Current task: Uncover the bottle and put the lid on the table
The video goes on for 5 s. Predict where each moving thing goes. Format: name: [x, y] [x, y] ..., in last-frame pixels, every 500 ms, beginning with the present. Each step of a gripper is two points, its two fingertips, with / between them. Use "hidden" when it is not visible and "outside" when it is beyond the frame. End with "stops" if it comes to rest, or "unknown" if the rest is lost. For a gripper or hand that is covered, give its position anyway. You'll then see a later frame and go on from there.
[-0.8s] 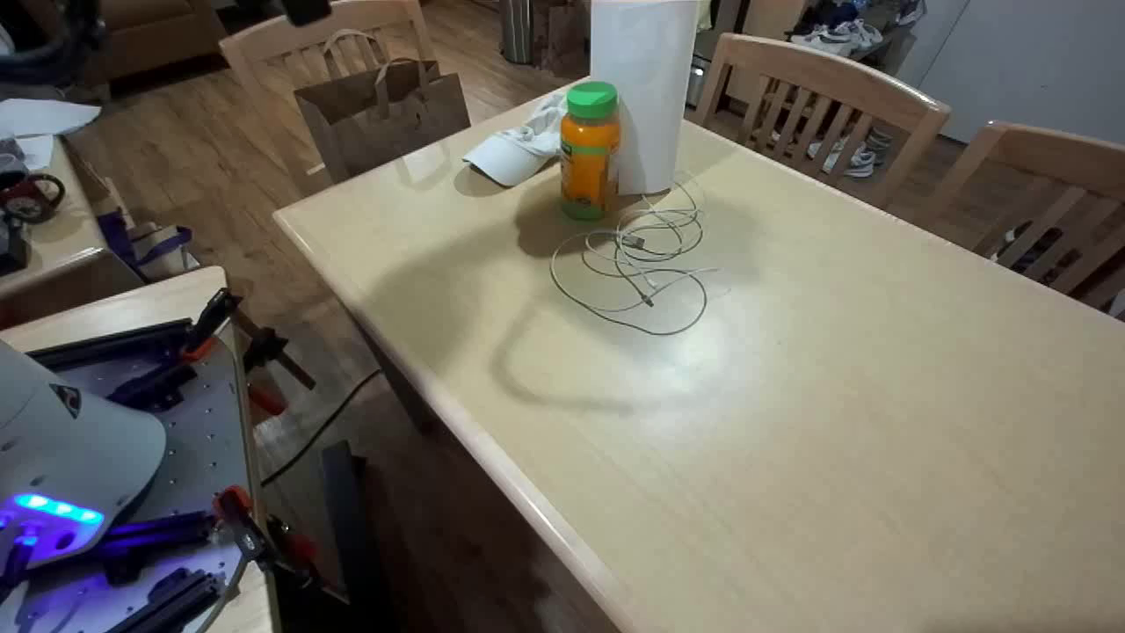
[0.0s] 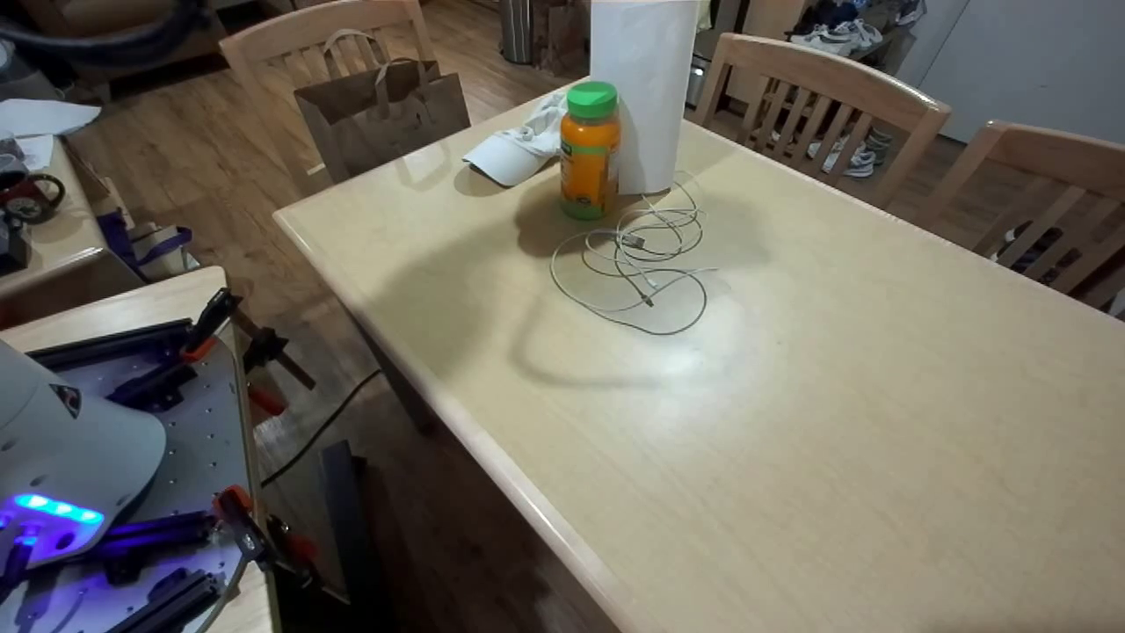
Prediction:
green bottle lid: [592, 98] [592, 98] [592, 98] [592, 98] [592, 98] [592, 98] [592, 98] [592, 98] [587, 98] [587, 85] [567, 73]
gripper: outside outside/[435, 2] [582, 7]/[503, 16] [599, 28]/[525, 32] [598, 42]/[529, 43] [597, 74]/[541, 66] [607, 81]/[558, 71] [605, 106]/[561, 92] [601, 108]/[566, 98] [602, 104]/[567, 94] [607, 49]/[568, 45]

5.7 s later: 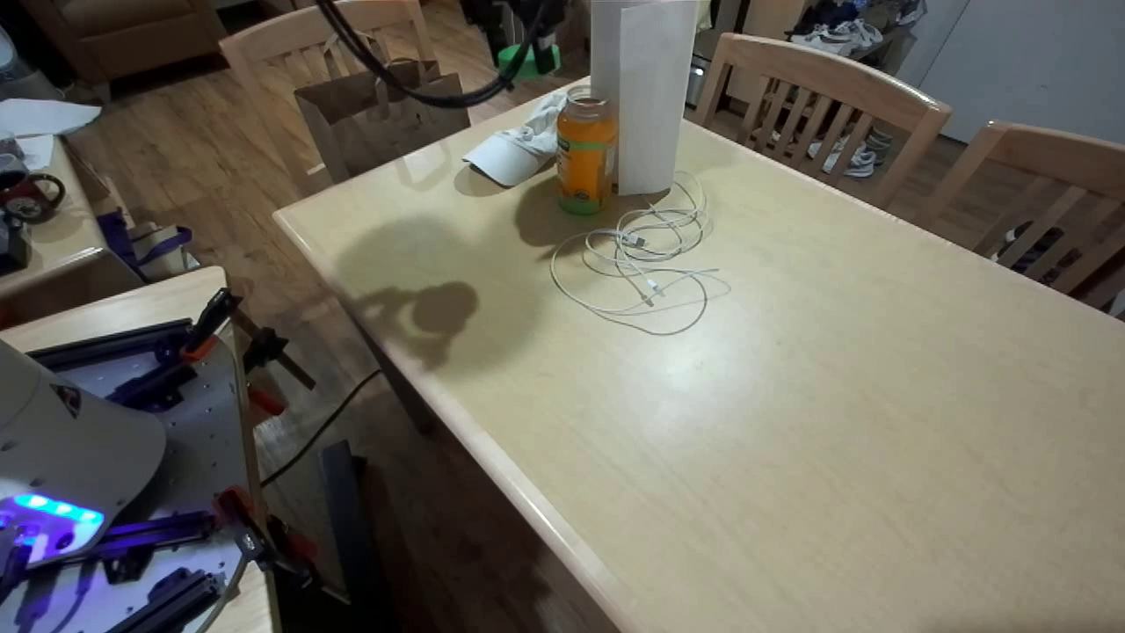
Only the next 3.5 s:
green bottle lid: [527, 60] [475, 148] [461, 204] [462, 206] [472, 216] [484, 254] [496, 264] [496, 264]
gripper: [545, 72]/[507, 66] [489, 165]/[454, 152] [481, 219]/[439, 208] [484, 218]/[440, 210] [493, 226]/[449, 219] [504, 268]/[462, 259] [518, 275]/[474, 265] [515, 258]/[462, 244]

